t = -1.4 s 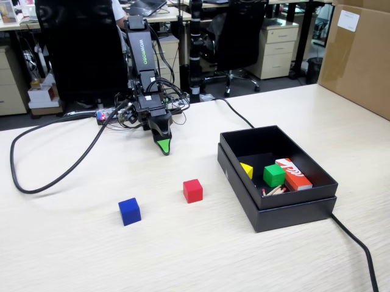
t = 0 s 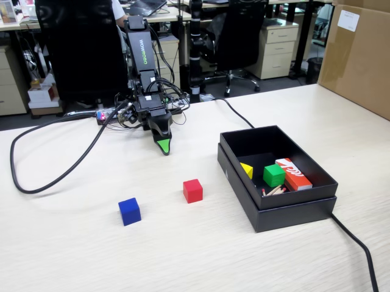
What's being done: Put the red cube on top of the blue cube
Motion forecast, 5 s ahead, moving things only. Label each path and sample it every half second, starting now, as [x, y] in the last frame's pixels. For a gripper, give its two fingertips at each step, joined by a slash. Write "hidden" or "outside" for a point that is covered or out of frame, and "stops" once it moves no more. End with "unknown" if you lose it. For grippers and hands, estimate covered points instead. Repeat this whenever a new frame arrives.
red cube: [193, 191] [193, 191] [193, 191] [193, 191] [193, 191] [193, 191] [193, 191] [193, 191] [193, 191] [191, 189] [185, 174]
black and green gripper: [166, 155]/[166, 152] [165, 155]/[165, 153] [164, 156]/[164, 153] [164, 155]/[166, 152] [172, 147]/[177, 147] [182, 159]/[190, 164] [182, 176]/[190, 186] [185, 184]/[194, 195] [186, 186]/[194, 197] [187, 188]/[193, 198] [182, 175]/[186, 186]

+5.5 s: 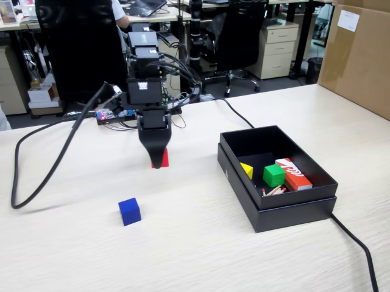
red cube: [159, 157] [132, 177] [130, 188] [128, 195] stops
black and green gripper: [157, 159]/[157, 169] [131, 179]/[127, 189] [129, 189]/[126, 201] [128, 196]/[125, 208] [128, 198]/[124, 210] [130, 195]/[127, 207] [149, 182]/[149, 192] [174, 171]/[181, 180] [173, 163]/[177, 162] [167, 158]/[169, 149] [165, 155]/[166, 150]

